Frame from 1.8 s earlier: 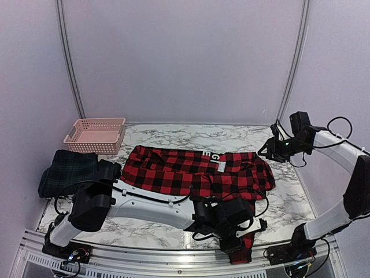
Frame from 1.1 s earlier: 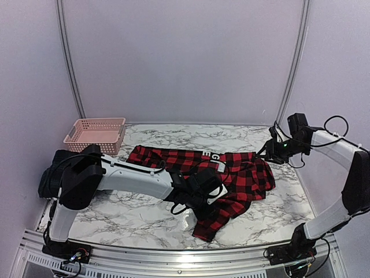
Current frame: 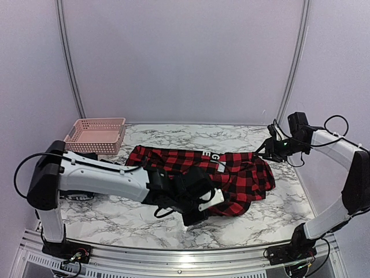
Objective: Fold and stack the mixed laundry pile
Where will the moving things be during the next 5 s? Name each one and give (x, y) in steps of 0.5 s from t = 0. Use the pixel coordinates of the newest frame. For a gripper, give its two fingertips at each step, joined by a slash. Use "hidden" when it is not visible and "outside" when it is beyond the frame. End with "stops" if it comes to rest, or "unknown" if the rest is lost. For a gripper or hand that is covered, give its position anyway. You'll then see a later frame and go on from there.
red and black plaid shirt: (199, 177) (202, 166) (202, 166) (202, 166) (198, 170) stops
robot's left gripper: (205, 213)/(205, 213) (203, 104)/(204, 104) (206, 102)/(206, 102) (210, 108)/(211, 108) (201, 121)/(201, 122) (175, 157)/(175, 157) (160, 149)/(160, 150) (152, 150)/(153, 155) (136, 115)/(149, 134) (145, 125)/(162, 132) (145, 140)/(162, 146)
robot's right gripper: (256, 153)/(263, 157) (256, 151)/(262, 154) (238, 165)/(242, 167) (207, 168)/(209, 169) (205, 166)/(211, 167) (230, 167)/(237, 169) (246, 170)/(253, 173) (246, 169)/(253, 172) (244, 163)/(251, 165) (228, 174)/(234, 176) (233, 175)/(239, 178)

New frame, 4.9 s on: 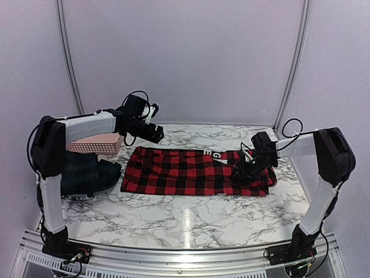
red and black plaid shirt: (197, 172) (198, 170) (194, 177) (191, 183) (187, 190) (189, 191) (192, 191) (193, 191) (194, 183) (195, 178) (195, 178)
robot's left gripper: (146, 131)/(163, 137) (144, 155)/(157, 164) (146, 176)/(157, 185) (146, 171)/(160, 178) (162, 177)/(169, 182) (167, 198)/(173, 203) (166, 185)/(174, 188) (173, 179)/(180, 180) (172, 168)/(179, 168) (155, 169)/(168, 168) (148, 211)/(161, 209)
robot's right gripper: (231, 178)/(237, 180) (235, 168)/(240, 170) (232, 161)/(237, 163) (235, 147)/(241, 149) (223, 174)/(228, 175) (210, 159)/(213, 160) (213, 157)/(218, 159) (207, 176)/(212, 178) (205, 162)/(209, 164) (219, 157)/(225, 160) (231, 208)/(238, 210)

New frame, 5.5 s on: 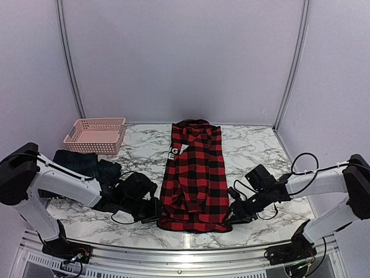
red and black plaid shirt: (195, 178) (195, 179) (195, 180) (196, 178) (196, 168) (195, 157) (195, 153) stops
robot's left gripper: (161, 219)/(170, 216) (161, 223)/(171, 220) (162, 227)/(170, 225) (168, 226)/(168, 226) (175, 189)/(175, 189) (176, 153)/(176, 153) (176, 150)/(176, 150) (176, 152)/(176, 151) (165, 142)/(179, 134) (156, 131)/(172, 124) (155, 135)/(171, 128)
robot's right gripper: (223, 221)/(228, 223) (223, 226)/(228, 228) (225, 229)/(229, 230) (229, 222)/(229, 222) (224, 184)/(224, 184) (223, 152)/(223, 152) (219, 150)/(219, 150) (219, 151)/(221, 152) (226, 132)/(230, 135) (208, 159)/(209, 160) (198, 149)/(200, 150)

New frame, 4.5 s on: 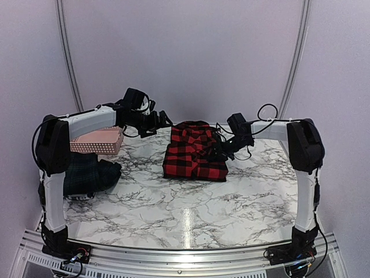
robot's left gripper: (156, 132)/(172, 125) (155, 135)/(171, 128) (170, 148)/(185, 142) (181, 160)/(193, 150) (174, 183)/(187, 173) (189, 159)/(201, 149) (177, 181)/(190, 172) (175, 155)/(188, 147) (176, 160)/(189, 153) (152, 155)/(163, 151) (157, 162)/(166, 159)
robot's right gripper: (208, 160)/(209, 160) (198, 149)/(200, 150) (204, 132)/(209, 138) (197, 158)/(202, 165) (201, 174)/(206, 181) (196, 156)/(200, 164) (206, 180)/(210, 187) (206, 149)/(209, 156) (204, 160)/(208, 165) (217, 150)/(222, 152) (215, 158)/(219, 160)

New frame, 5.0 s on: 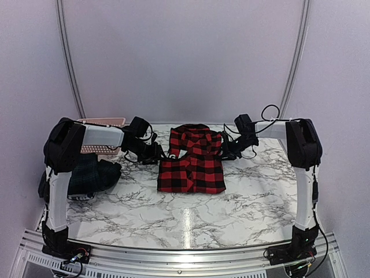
robot's left gripper: (157, 162)/(166, 159) (165, 155)/(167, 154) (165, 155)/(167, 154) (165, 155)/(167, 155) (162, 157)/(169, 155) (161, 159)/(169, 156) (161, 159)/(169, 156) (157, 162)/(166, 159) (172, 158)/(172, 158) (171, 154)/(174, 153) (156, 142)/(172, 153)
robot's right gripper: (215, 158)/(219, 159) (216, 158)/(219, 159) (218, 157)/(222, 159) (218, 157)/(221, 158) (217, 156)/(219, 156) (217, 154)/(218, 155) (216, 159)/(218, 160) (217, 160)/(217, 160) (222, 158)/(222, 158) (222, 158)/(224, 158) (212, 137)/(218, 139)

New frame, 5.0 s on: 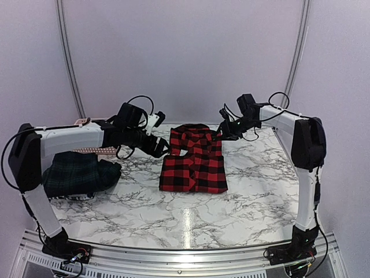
red and black plaid shirt: (194, 159) (194, 159) (194, 159) (195, 175) (195, 191) (193, 202) (194, 198) (192, 192) stops
robot's left gripper: (155, 141)/(171, 150) (176, 176)/(180, 197) (187, 181)/(187, 189) (187, 202)/(187, 203) (189, 195)/(190, 195) (185, 203)/(185, 204) (187, 185)/(187, 185) (183, 170)/(183, 170) (179, 158)/(182, 167) (153, 115)/(169, 125) (152, 175)/(165, 173)
robot's right gripper: (214, 138)/(220, 140) (193, 154)/(196, 155) (192, 161)/(195, 162) (194, 161)/(198, 162) (188, 212)/(191, 211) (179, 187)/(183, 186) (188, 169)/(192, 170) (187, 175)/(190, 175) (203, 158)/(210, 159) (228, 130)/(236, 132) (220, 169)/(227, 171)

